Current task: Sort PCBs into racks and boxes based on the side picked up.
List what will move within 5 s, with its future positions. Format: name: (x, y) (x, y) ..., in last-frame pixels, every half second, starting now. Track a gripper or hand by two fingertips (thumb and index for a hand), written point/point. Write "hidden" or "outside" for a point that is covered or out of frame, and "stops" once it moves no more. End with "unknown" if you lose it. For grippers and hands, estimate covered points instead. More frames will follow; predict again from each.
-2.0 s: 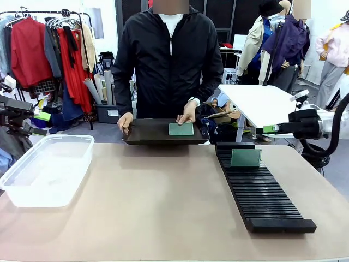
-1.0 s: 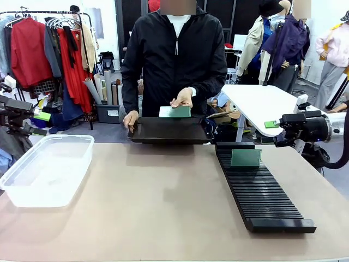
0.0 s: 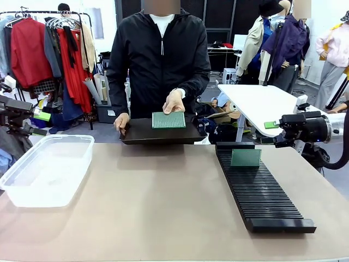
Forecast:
green circuit board: (168, 120) (167, 119) (169, 119) (176, 123) (182, 124) (184, 123) (186, 123) (188, 123) (186, 122) (185, 121) (184, 120)
hand on the right: (166, 114)/(165, 111) (166, 113)/(164, 110) (167, 112)/(165, 110) (174, 116)/(171, 112) (179, 117)/(176, 113) (181, 116)/(178, 113) (183, 117)/(181, 114) (185, 117)/(182, 114) (184, 116)/(180, 112) (183, 114)/(179, 111) (182, 113)/(178, 110)
robot's right gripper: (261, 141)/(265, 126) (253, 144)/(257, 128) (248, 146)/(251, 132) (240, 146)/(244, 132) (233, 144)/(236, 130) (223, 142)/(226, 126) (218, 136)/(221, 121) (211, 129)/(213, 116) (207, 126)/(209, 114) (202, 122)/(204, 111) (197, 124)/(199, 113)

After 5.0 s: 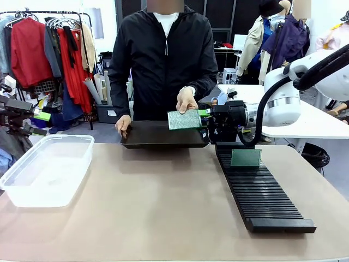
hand on the right: (182, 113)/(178, 110) (181, 112)/(177, 109) (179, 111)/(175, 108) (178, 110)/(174, 107) (176, 110)/(173, 107) (176, 110)/(173, 108) (176, 110)/(173, 108) (176, 110)/(173, 108) (176, 109)/(172, 108) (182, 112)/(180, 113) (191, 118)/(193, 123)
robot's right gripper: (197, 124)/(199, 113) (193, 123)/(194, 112) (190, 121)/(190, 111) (187, 118)/(187, 114) (185, 115)/(185, 115) stops

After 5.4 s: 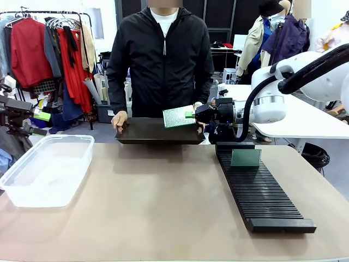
green circuit board: (179, 117) (192, 110) (207, 109) (225, 118) (242, 126) (257, 134) (262, 146) (262, 154) (261, 158) (261, 160) (261, 161)
black tray: (160, 131) (164, 132) stops
hand on the right: (199, 123)/(203, 130) (204, 125)/(208, 130) stops
robot's right gripper: (185, 115)/(185, 115) (197, 107)/(197, 107) (218, 106)/(218, 105) (242, 105)/(242, 105) (253, 124)/(253, 124) (266, 134)/(266, 134) (271, 145)/(271, 146) (270, 153)/(270, 153) (269, 159)/(270, 159) stops

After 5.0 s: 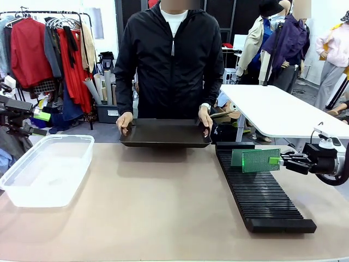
green circuit board: (261, 161) (262, 162) (266, 168) (265, 173) (264, 178) (263, 179) stops
robot's right gripper: (269, 160)/(269, 160) (270, 161)/(270, 161) (274, 167)/(274, 167) (274, 172)/(274, 173) (271, 177)/(272, 177) (271, 178)/(272, 179) (271, 178)/(271, 178) (270, 176)/(270, 177) (269, 178)/(270, 178) stops

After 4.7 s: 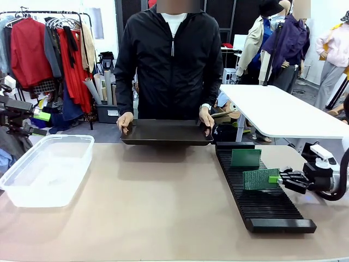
robot's right gripper: (268, 179)/(269, 179) (268, 179)/(269, 179) (268, 179)/(269, 179) (269, 179)/(269, 179) (269, 179)/(269, 179) (268, 180)/(270, 183) (268, 177)/(274, 185) (270, 172)/(279, 184) stops

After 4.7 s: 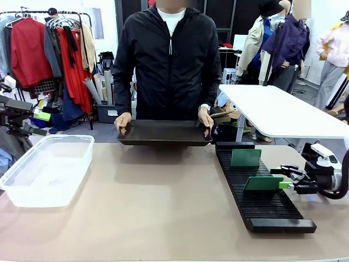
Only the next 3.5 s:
robot's right gripper: (270, 172)/(279, 184) (270, 172)/(279, 184) (270, 170)/(279, 182) (270, 154)/(281, 161) (270, 154)/(277, 148) (275, 153)/(280, 136) (280, 151)/(284, 131) (279, 152)/(284, 133)

